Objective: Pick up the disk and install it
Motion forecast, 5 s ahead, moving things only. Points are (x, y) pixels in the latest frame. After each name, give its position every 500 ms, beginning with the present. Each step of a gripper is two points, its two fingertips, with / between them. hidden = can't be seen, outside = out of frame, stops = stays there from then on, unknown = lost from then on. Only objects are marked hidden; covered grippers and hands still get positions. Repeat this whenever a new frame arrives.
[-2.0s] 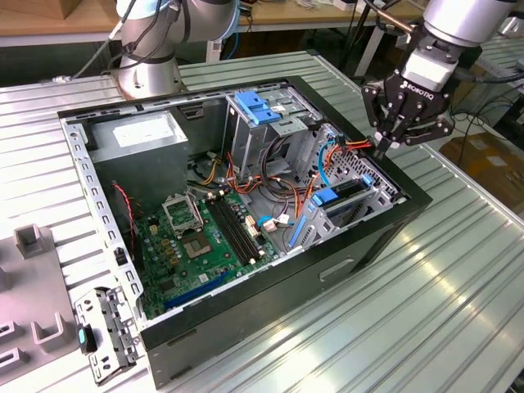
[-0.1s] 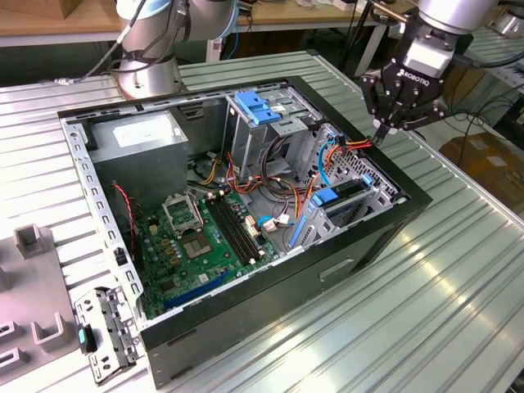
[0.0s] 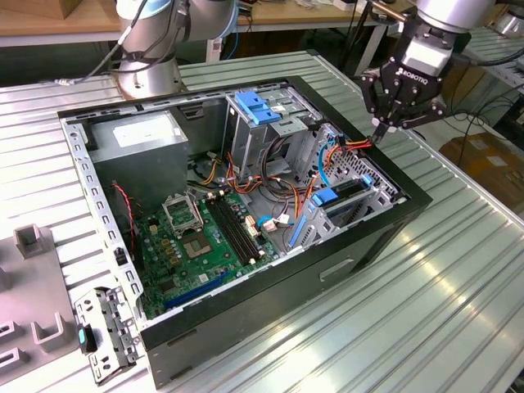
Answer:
gripper: (377, 138)/(377, 138) (369, 134)/(378, 138) (368, 134)/(380, 139) (367, 135)/(380, 139) (367, 136)/(379, 139) (366, 138)/(378, 140) (366, 139)/(378, 141) (371, 139)/(375, 140) (373, 136)/(377, 137) (373, 136)/(376, 137) (369, 138)/(372, 138)

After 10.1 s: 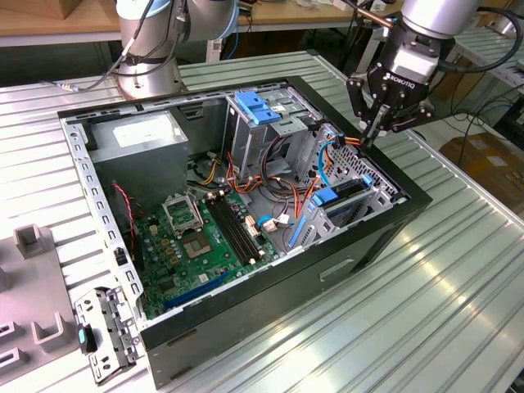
power cable plug with coloured wires: (363, 143) (361, 145) (360, 147) (358, 147) (357, 148) (356, 148) (354, 149) (353, 153) (352, 158) (351, 164) (351, 168)
gripper: (364, 140)/(368, 141) (362, 141)/(365, 142) (361, 141)/(365, 143) (361, 141)/(364, 143) (359, 142)/(363, 144) (357, 143)/(361, 145) (357, 143)/(360, 146) (356, 146)/(359, 149) (351, 150)/(353, 153) (355, 158)/(358, 161) (352, 162)/(355, 165)

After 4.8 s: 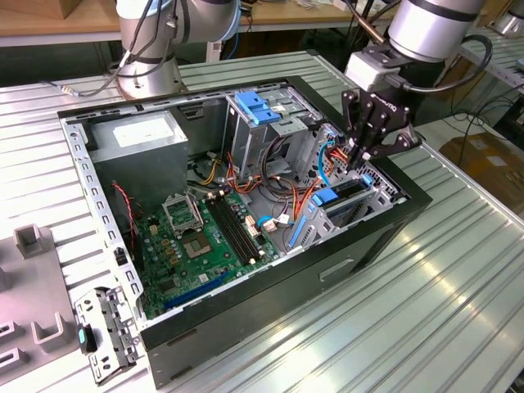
power cable plug with coloured wires: (350, 167) (351, 170) (351, 173) (351, 175) (351, 177) (351, 178) (351, 179) stops
gripper: (354, 161)/(357, 163) (353, 165)/(355, 167) (354, 168)/(357, 171) (354, 171)/(357, 174) (354, 172)/(357, 175) (355, 173)/(358, 176) (354, 174)/(357, 177) (353, 176)/(356, 178) (352, 177)/(355, 180) (352, 174)/(358, 180) (353, 171)/(360, 177)

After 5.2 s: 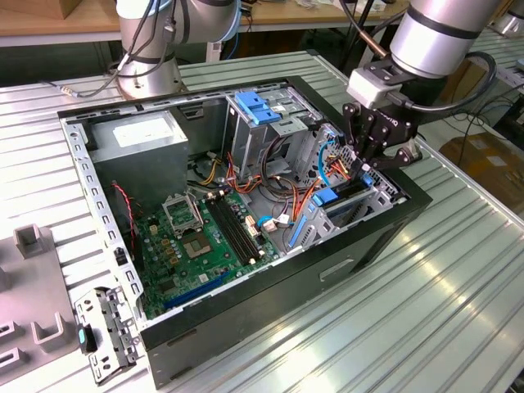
gripper: (355, 173)/(358, 175) (357, 174)/(357, 174) (357, 174)/(357, 174) (357, 173)/(357, 174) (357, 173)/(357, 174) (350, 176)/(350, 176) (356, 165)/(356, 165) (357, 157)/(357, 157) (350, 150)/(350, 150) (345, 144)/(345, 145) (343, 141)/(344, 142)

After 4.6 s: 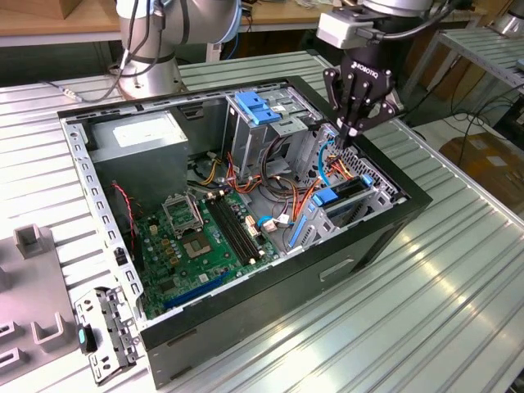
blue SATA cable plug: (340, 141) (340, 141) (339, 142) (338, 144) (337, 145) (336, 147) (337, 151) (339, 158) (340, 164) (342, 167) (343, 171)
gripper: (345, 144)/(345, 144) (343, 141)/(343, 141) (343, 136)/(343, 137) (342, 133)/(343, 134) (339, 136)/(339, 136) (335, 139)/(342, 143) (334, 143)/(341, 147) (336, 151)/(339, 152) (343, 161)/(346, 163) (346, 166)/(349, 168) (347, 169)/(350, 172)

